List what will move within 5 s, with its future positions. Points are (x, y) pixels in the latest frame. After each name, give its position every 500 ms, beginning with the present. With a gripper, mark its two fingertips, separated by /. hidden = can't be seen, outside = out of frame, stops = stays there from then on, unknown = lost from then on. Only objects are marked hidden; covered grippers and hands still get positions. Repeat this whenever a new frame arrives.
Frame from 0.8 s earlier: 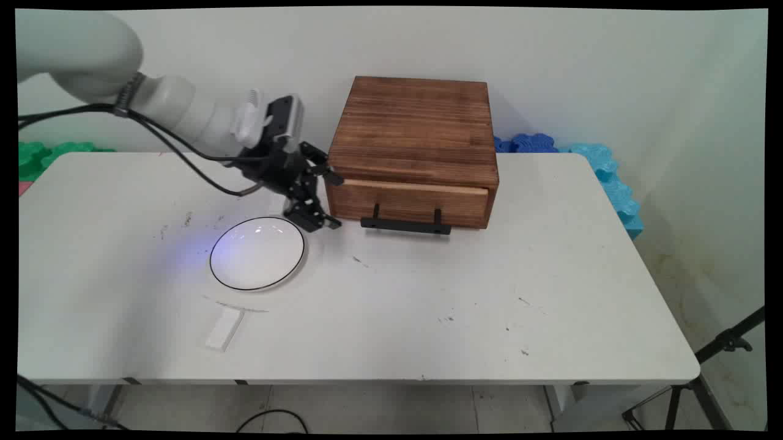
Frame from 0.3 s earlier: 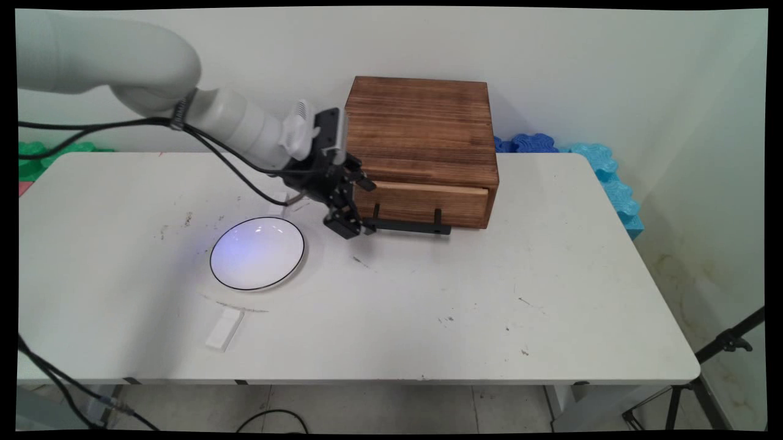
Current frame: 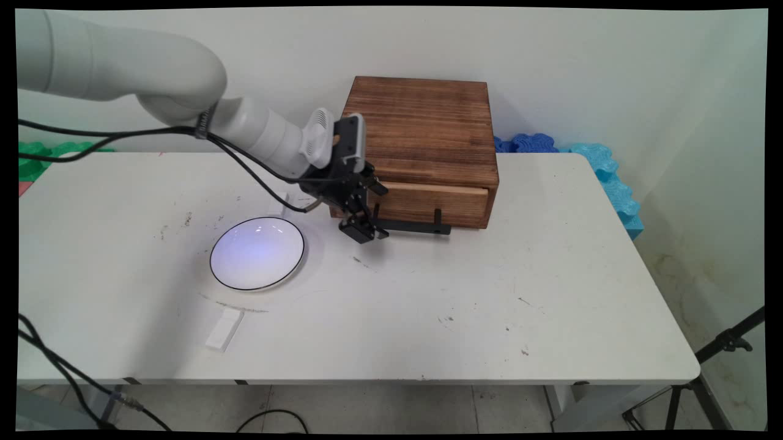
wooden drawer with black handle: (414, 163) (414, 163) (414, 163) (414, 163) (414, 163) (414, 165) (413, 170) (412, 179) (411, 188) (410, 201) (409, 215)
metal fork: hidden hidden hidden hidden hidden hidden hidden hidden (409, 207) (408, 218) (406, 232)
black robot gripper: (387, 192)/(387, 235) (397, 199)/(398, 242) (404, 205)/(405, 249) (406, 212)/(408, 255) (407, 216)/(409, 260) (407, 221)/(410, 264) (406, 229)/(409, 274) (405, 241)/(407, 288) (403, 254)/(405, 301) (399, 271)/(402, 320) (395, 289)/(397, 341)

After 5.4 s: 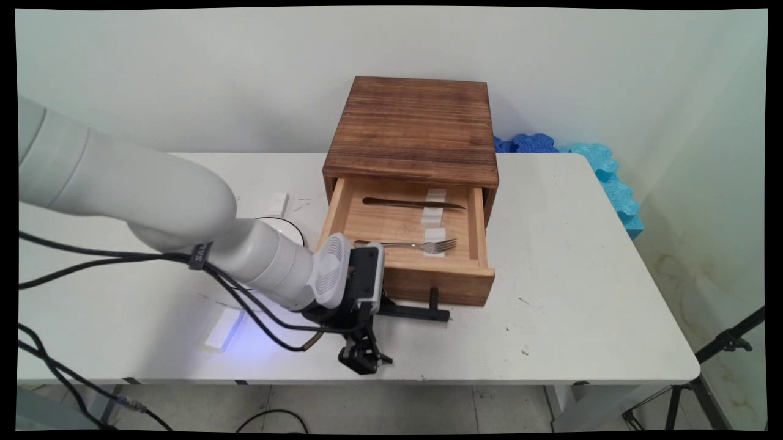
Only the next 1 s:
wooden drawer with black handle: (409, 229) (407, 244) (406, 255)
metal knife: (414, 203) (412, 214) (411, 224)
metal fork: (405, 244) (404, 258) (403, 270)
black robot gripper: (391, 306)/(391, 361) (391, 323)/(389, 382) (390, 338)/(388, 401)

